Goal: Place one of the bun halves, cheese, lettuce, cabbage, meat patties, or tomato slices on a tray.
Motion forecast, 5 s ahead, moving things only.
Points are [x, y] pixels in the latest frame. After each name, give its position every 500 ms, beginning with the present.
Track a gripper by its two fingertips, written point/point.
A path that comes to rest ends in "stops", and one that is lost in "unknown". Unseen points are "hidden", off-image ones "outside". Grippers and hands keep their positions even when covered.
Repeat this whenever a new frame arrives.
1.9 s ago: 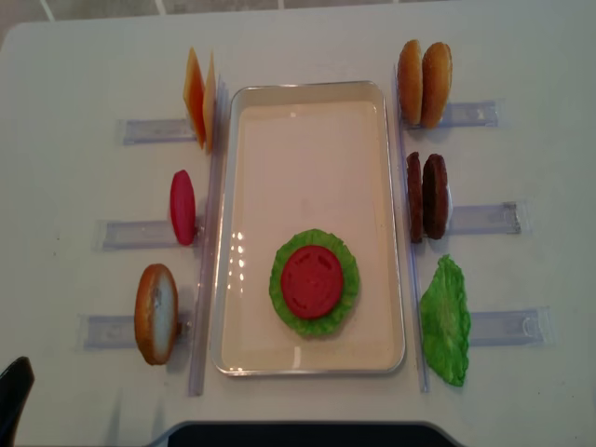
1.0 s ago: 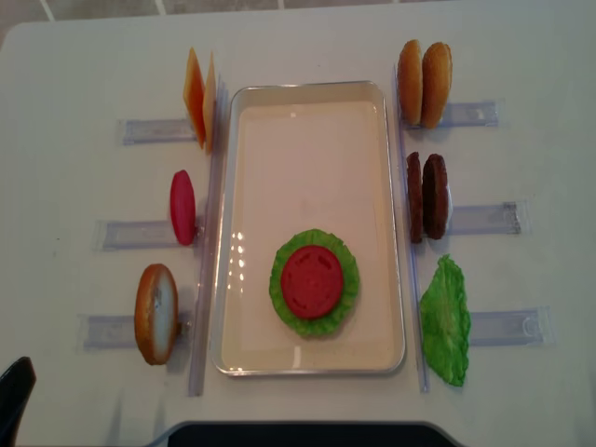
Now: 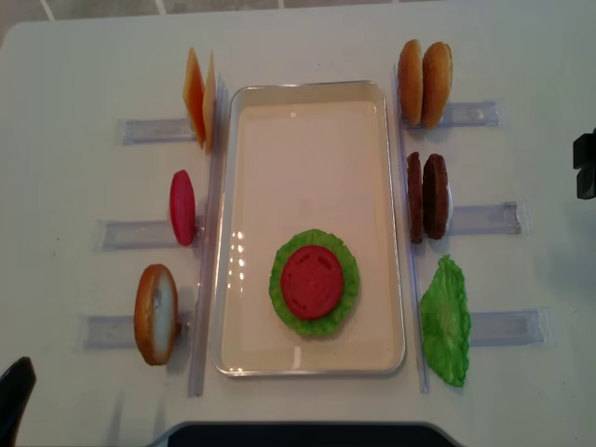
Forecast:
right black gripper: [582, 197]/[594, 191] [578, 158]/[594, 153] [536, 158]/[578, 151] [494, 158]/[559, 150] [427, 162]/[490, 151] [386, 179]/[447, 169] [382, 177]/[442, 168] [377, 181]/[435, 171] [375, 191]/[432, 180] [376, 205]/[431, 191] [378, 204]/[431, 190]

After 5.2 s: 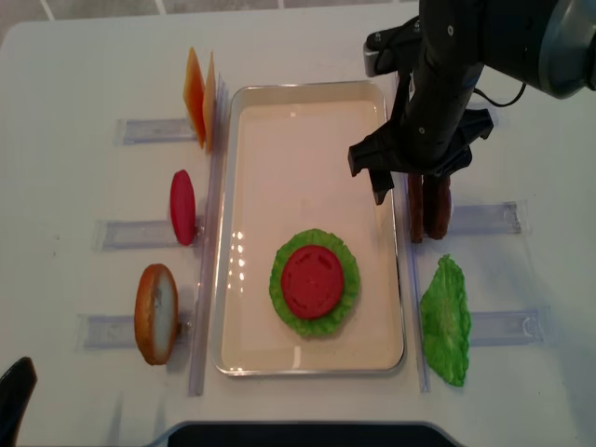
brown meat patty: [415, 197] [415, 197] [414, 197] [417, 198] [422, 198] [400, 170] [406, 107] [412, 83] [425, 72] [449, 99] [476, 144]
right black gripper: [379, 204]/[431, 190] [388, 201]/[429, 187] [399, 194]/[420, 187] [407, 192]/[418, 188] [414, 191]/[423, 188] [393, 162]/[402, 159] [400, 96]/[409, 92] [408, 68]/[417, 65] [420, 56]/[430, 52] [445, 81]/[455, 79] [473, 125]/[484, 123]

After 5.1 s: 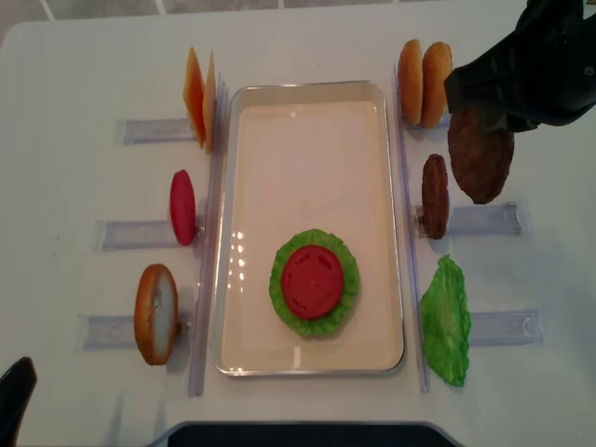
brown meat patty: [481, 151] [489, 192] [473, 211] [404, 210] [366, 197] [336, 208] [310, 226] [302, 243] [299, 258] [300, 275] [303, 292]
right black gripper: [478, 132]/[489, 130] [486, 176]/[496, 174] [472, 196]/[480, 193] [411, 195]/[412, 189] [376, 181]/[376, 174] [345, 192]/[344, 186] [317, 211]/[316, 205] [308, 228]/[307, 222] [305, 242]/[303, 236] [306, 259]/[304, 254] [309, 274]/[307, 269]

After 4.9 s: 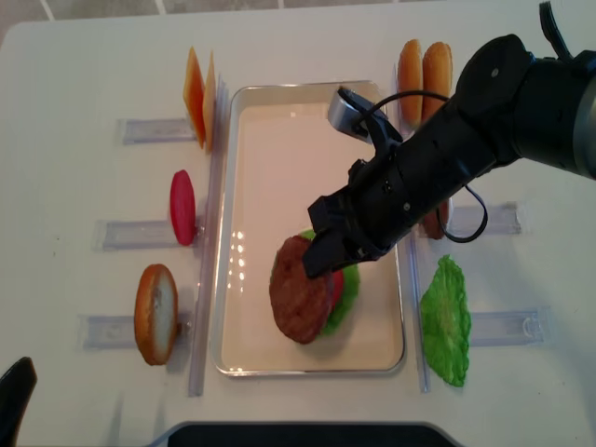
brown meat patty: [302, 290] [309, 298] [316, 305] [311, 279] [306, 267] stops
right black gripper: [307, 273]/[305, 267] [315, 279]/[313, 274] [322, 286]/[320, 280] [318, 260]/[316, 255] [315, 250]/[313, 244] stops

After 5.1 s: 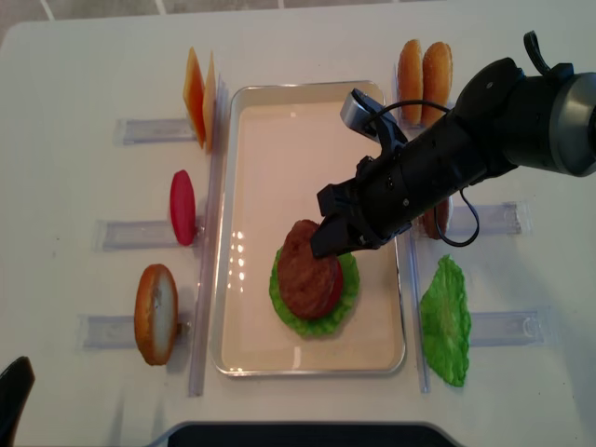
brown meat patty: [307, 269] [308, 269] [309, 270] [311, 271] [313, 272] [314, 273] stops
right black gripper: [314, 252]/[312, 247] [316, 252]/[314, 247] [316, 253]/[314, 247] [321, 257]/[312, 248] [327, 263]/[307, 249] [347, 249]/[322, 235] [375, 222]/[349, 210] [404, 194]/[376, 185] [465, 133]/[446, 126] [535, 82]/[522, 79] [594, 48]/[594, 45]

